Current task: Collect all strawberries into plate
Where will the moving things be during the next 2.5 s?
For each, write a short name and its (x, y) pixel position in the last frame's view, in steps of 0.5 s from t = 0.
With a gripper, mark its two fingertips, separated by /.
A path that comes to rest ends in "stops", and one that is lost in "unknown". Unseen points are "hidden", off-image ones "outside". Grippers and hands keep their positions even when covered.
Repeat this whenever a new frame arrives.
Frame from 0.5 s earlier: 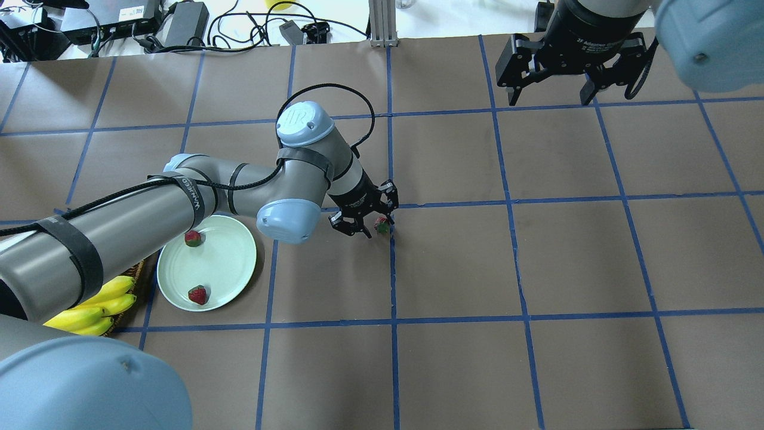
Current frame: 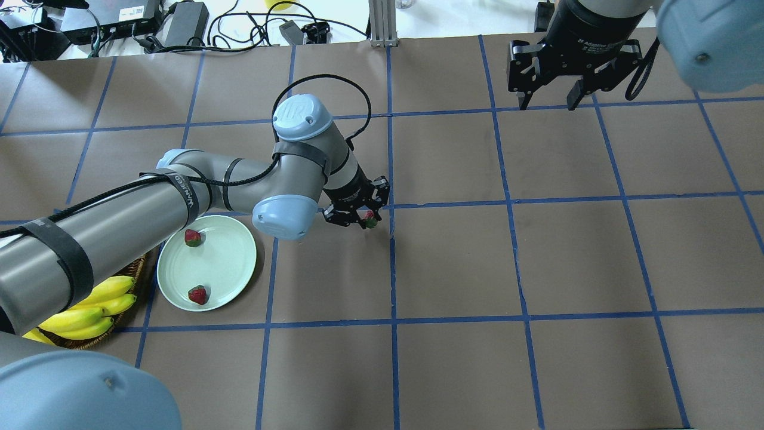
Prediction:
red strawberry: (368, 217) (293, 197) (232, 220) (223, 238) (220, 235) (215, 231)
robot's left gripper: (366, 225)/(378, 218) (294, 204)/(309, 200) (224, 227)/(240, 224) (215, 243)/(232, 240) (177, 221)/(224, 213) (157, 169)/(210, 158)
robot's right gripper: (519, 103)/(572, 103) (546, 105)/(546, 105) (555, 99)/(555, 99) (549, 102)/(562, 102) (522, 99)/(585, 95) (513, 86)/(581, 82)

